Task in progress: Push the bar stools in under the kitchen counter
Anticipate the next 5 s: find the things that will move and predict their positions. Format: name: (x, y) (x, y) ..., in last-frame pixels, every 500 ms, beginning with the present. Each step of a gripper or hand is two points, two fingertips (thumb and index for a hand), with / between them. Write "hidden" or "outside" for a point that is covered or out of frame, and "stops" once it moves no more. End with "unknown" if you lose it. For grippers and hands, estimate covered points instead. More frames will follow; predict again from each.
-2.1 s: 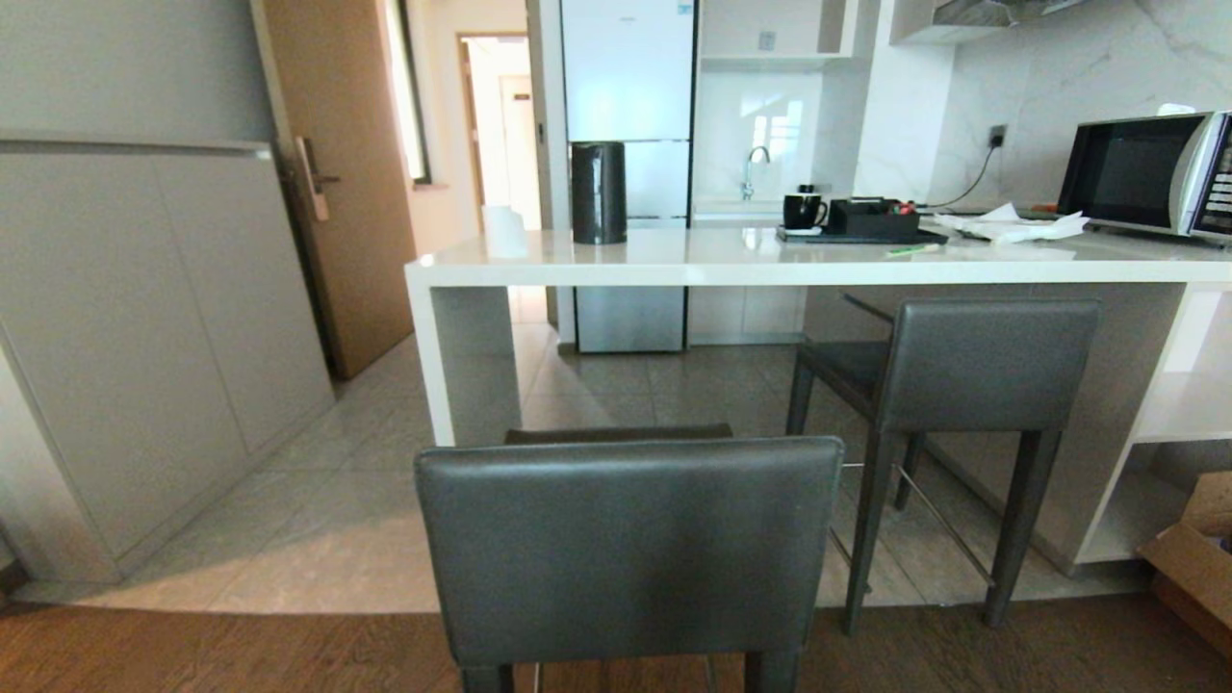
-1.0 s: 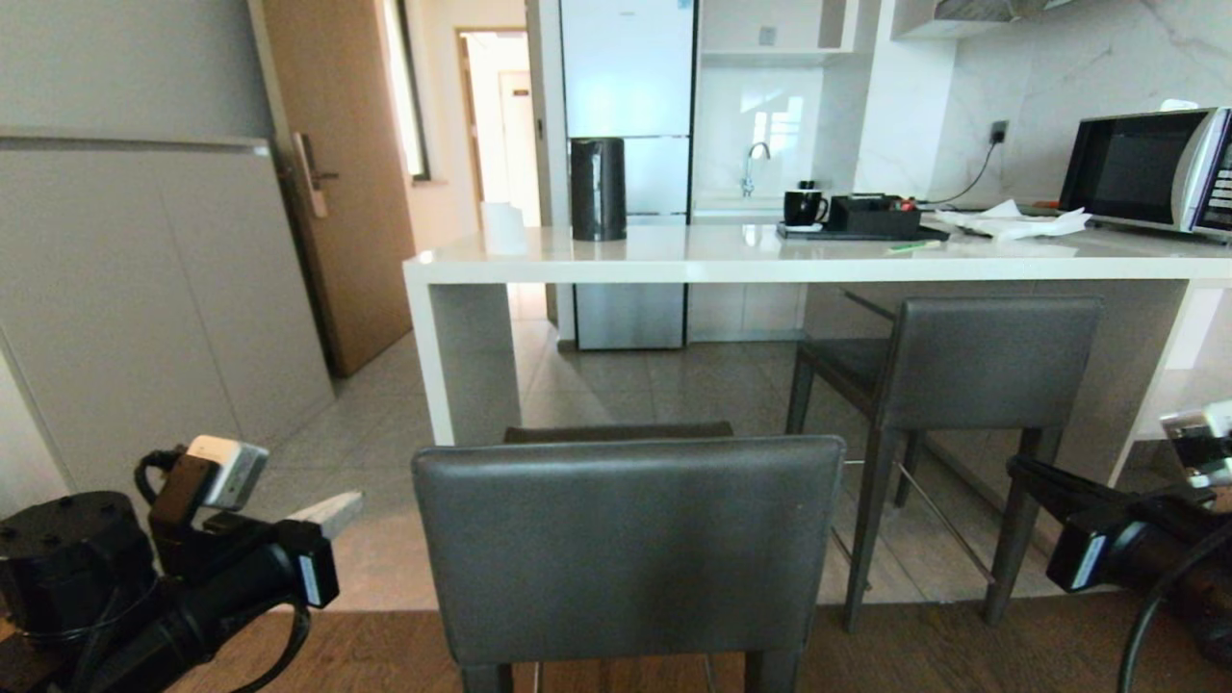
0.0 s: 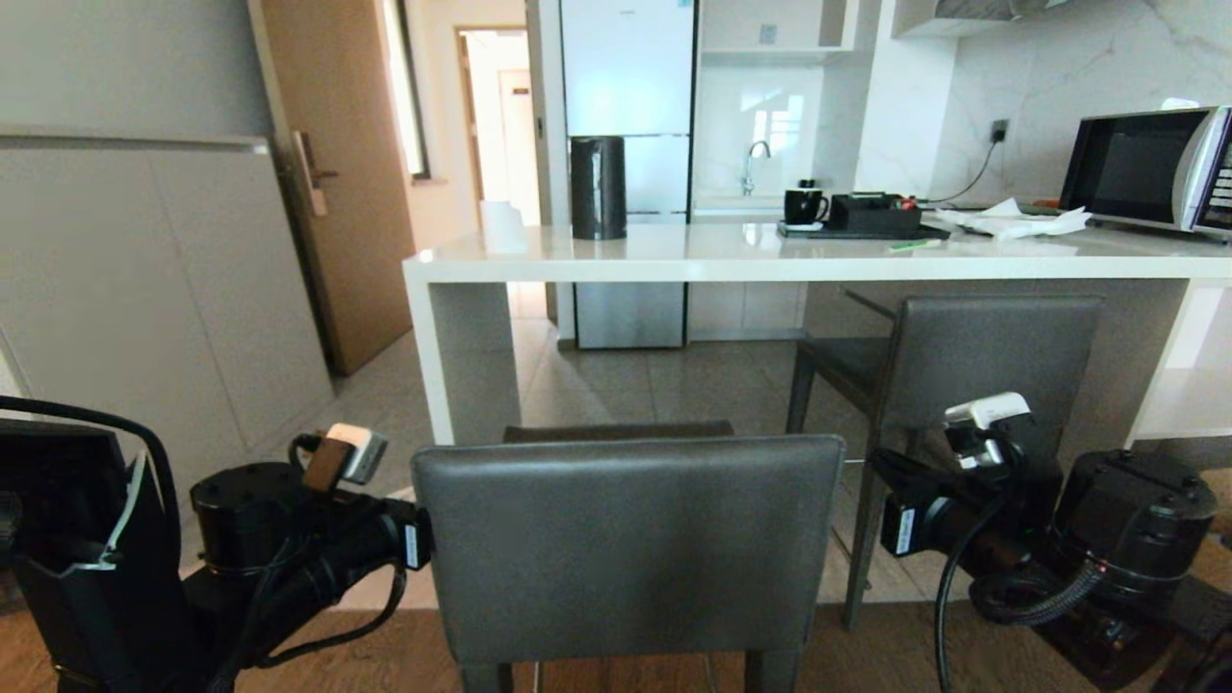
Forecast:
dark grey leather bar stool: (628, 566) (636, 564) (641, 562) (641, 562) (641, 562) (629, 556) (626, 546) (643, 537) (642, 531) (631, 525) (656, 514)
robot's left gripper: (439, 475)/(441, 476) (462, 472)/(464, 473) (466, 478)/(468, 479) (462, 478)/(465, 479) (462, 475)/(464, 476) (474, 476)/(476, 477) (487, 479)/(489, 480) (501, 443)/(504, 444) (494, 437)/(496, 438) (493, 426)/(495, 427) (522, 410)/(524, 411)
robot's right gripper: (873, 441)/(876, 440) (853, 443)/(856, 442) (823, 404)/(825, 404) (897, 440)/(900, 439) (845, 474)/(847, 474) (799, 460)/(801, 459) (785, 436)/(788, 436) (807, 451)/(810, 450) (794, 420)/(797, 419) (787, 417)/(789, 417) (809, 417)/(811, 416)

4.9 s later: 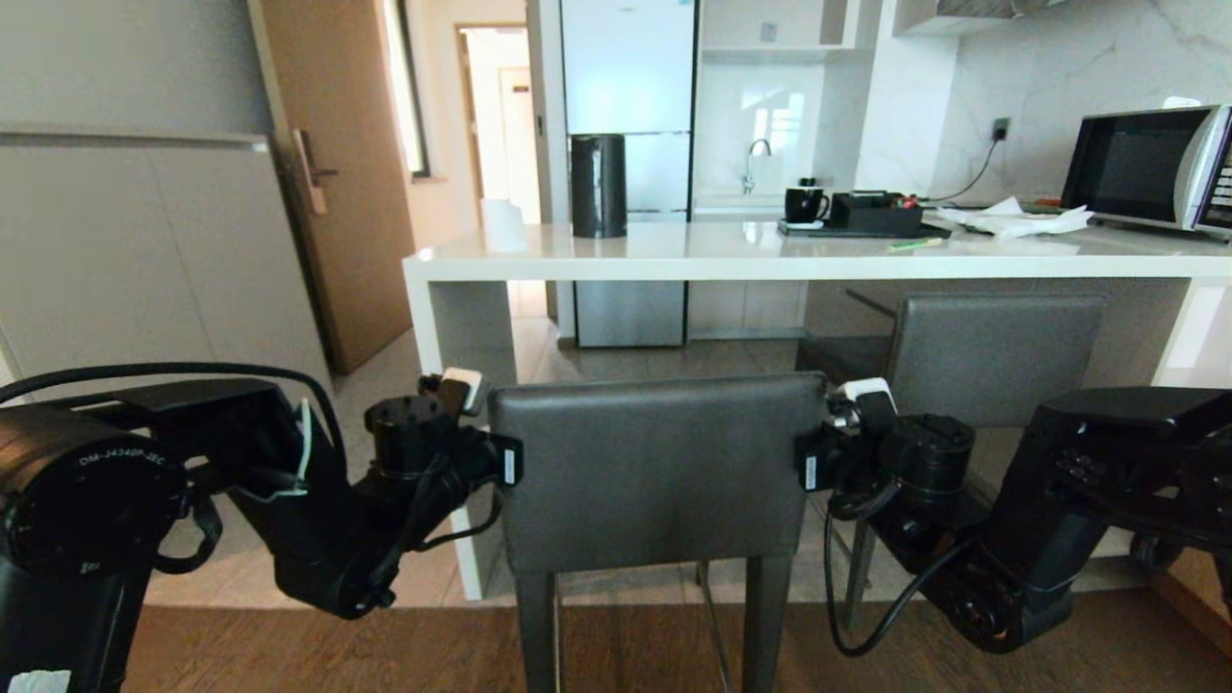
bundle of red-capped water bottles: hidden hidden hidden hidden hidden hidden (499, 171) (448, 168) (412, 172) (432, 175) (434, 171)
hand on the left: outside outside outside outside outside outside (479, 173)/(475, 179) (432, 178)/(436, 184) (397, 184)/(404, 191) (408, 188)/(417, 197) (408, 185)/(417, 196)
hand on the right: outside outside outside outside outside outside (489, 173)/(483, 179) (456, 173)/(447, 179) (429, 177)/(419, 184) (448, 177)/(438, 186) (451, 174)/(440, 184)
robot's left gripper: (520, 413)/(522, 413) (520, 401)/(522, 401) (515, 402)/(517, 402) (515, 407)/(517, 407) (515, 408)/(517, 409) (515, 409)/(517, 410) (511, 415)/(513, 415) (480, 429)/(482, 430) (440, 439)/(443, 439) (364, 384)/(367, 384) (218, 322)/(222, 321)
robot's right gripper: (809, 417)/(811, 416) (804, 416)/(806, 415) (802, 416)/(805, 415) (800, 417)/(802, 416) (796, 418)/(798, 417) (796, 421)/(798, 420) (797, 426)/(800, 425) (822, 447)/(825, 447) (866, 451)/(868, 450) (965, 440)/(969, 439) (1136, 406)/(1140, 406)

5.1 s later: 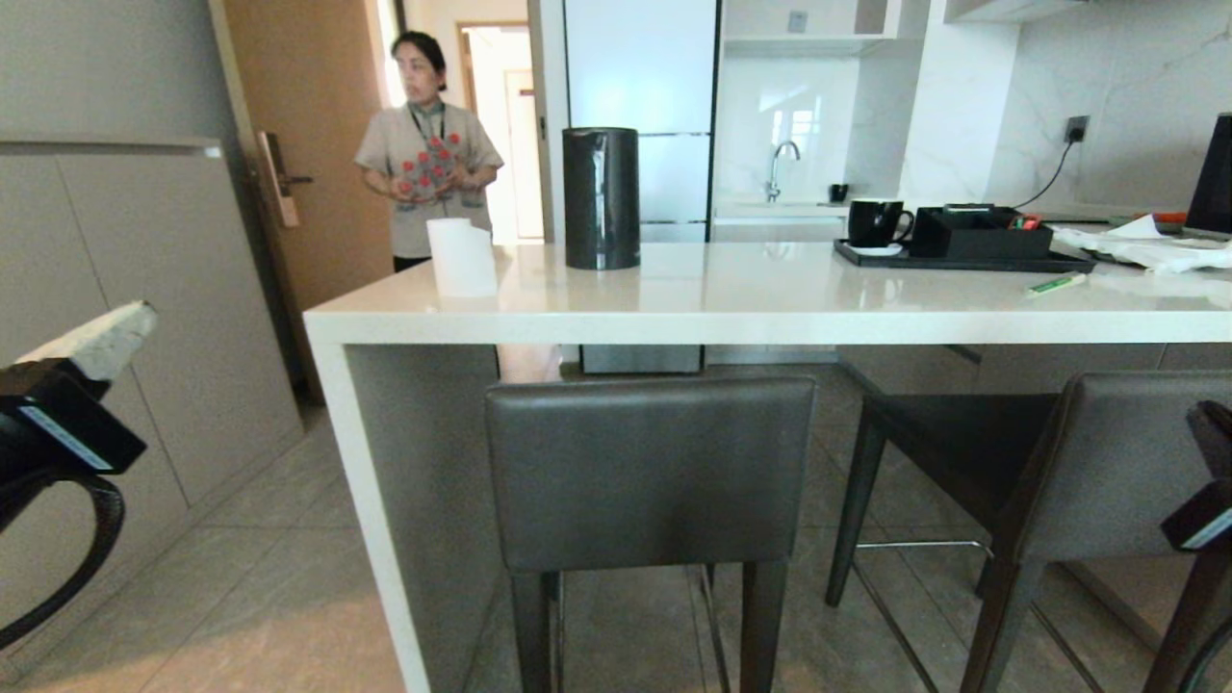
bundle of red-capped water bottles: (431, 169) (314, 168) (281, 169) (254, 170) (235, 171) (236, 170) (235, 170) (234, 177) (235, 181) (233, 174) (242, 172)
red-capped water bottle: hidden (298, 189) (273, 192) (247, 196) (207, 185) (130, 136) (73, 100) stops
hand on the left: (406, 183)/(414, 194) (289, 181)/(289, 193) (257, 182)/(259, 194) (231, 182)/(235, 195) (195, 171)/(198, 184) (131, 128)/(125, 139) (136, 119)/(126, 129) (218, 161)/(217, 171) (204, 154)/(206, 163) (127, 95)/(119, 94) (98, 68)/(87, 62)
hand on the right: (449, 173)/(437, 183) (333, 164)/(314, 179) (284, 165)/(270, 180) (239, 166)/(231, 180) (205, 169)/(202, 182) (201, 172)/(203, 185) (196, 176)/(202, 187) (195, 178)/(204, 190) (199, 178)/(207, 189) (201, 172)/(205, 185) (210, 170)/(213, 184)
robot's left gripper: (154, 296)/(158, 296) outside outside outside outside outside outside outside outside stops
robot's right gripper: (1184, 394)/(1189, 394) outside outside outside outside outside outside outside outside stops

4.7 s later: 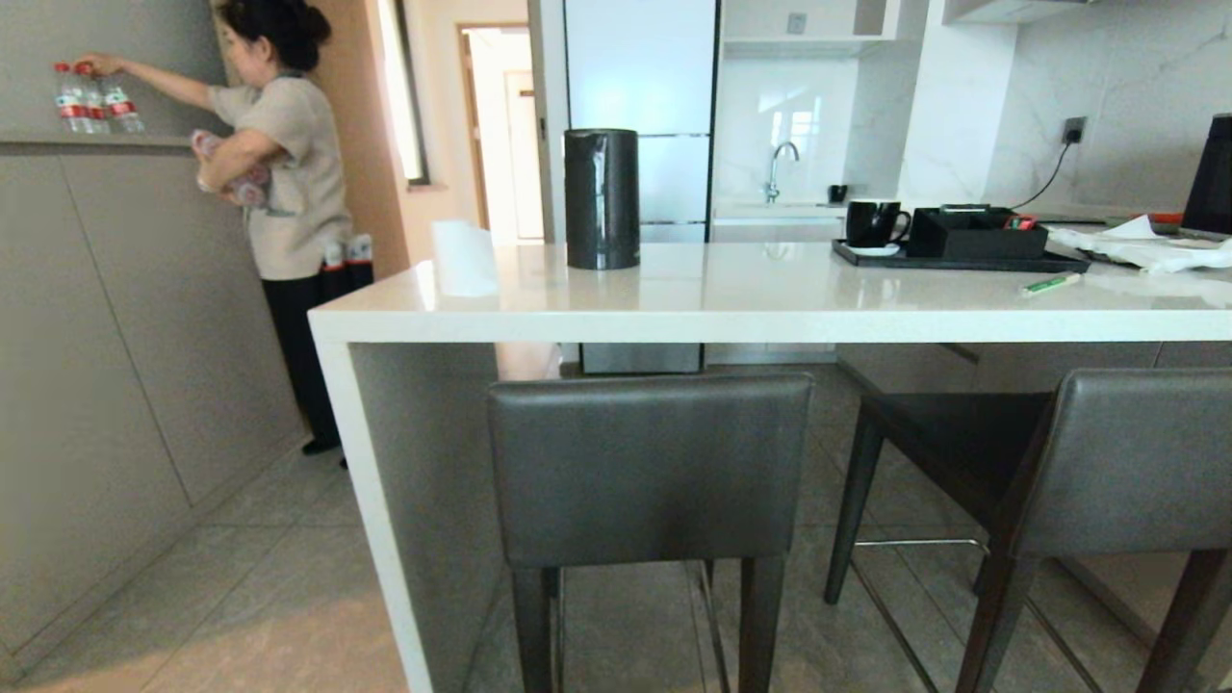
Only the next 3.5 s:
dark grey leather bar stool: (649, 514) (642, 491) (620, 487) (552, 487) (483, 487) (462, 489) stops
bundle of red-capped water bottles: (233, 171) (248, 174) (235, 179) (210, 183) (181, 189) stops
red-capped water bottle: (73, 100) (86, 100) (77, 100) (52, 102) (29, 104) (17, 105) stops
hand on the left: (90, 67)/(79, 62) (111, 70)/(99, 62) (212, 85)/(200, 75) (99, 85)/(90, 81) (169, 169)/(164, 177) (58, 68)/(45, 62) (73, 109)/(62, 105) (166, 166)/(158, 164)
hand on the right: (202, 169)/(204, 183) (215, 171)/(219, 185) (198, 171)/(206, 183) (168, 172)/(175, 183) (141, 179)/(150, 191) (147, 186)/(154, 198) stops

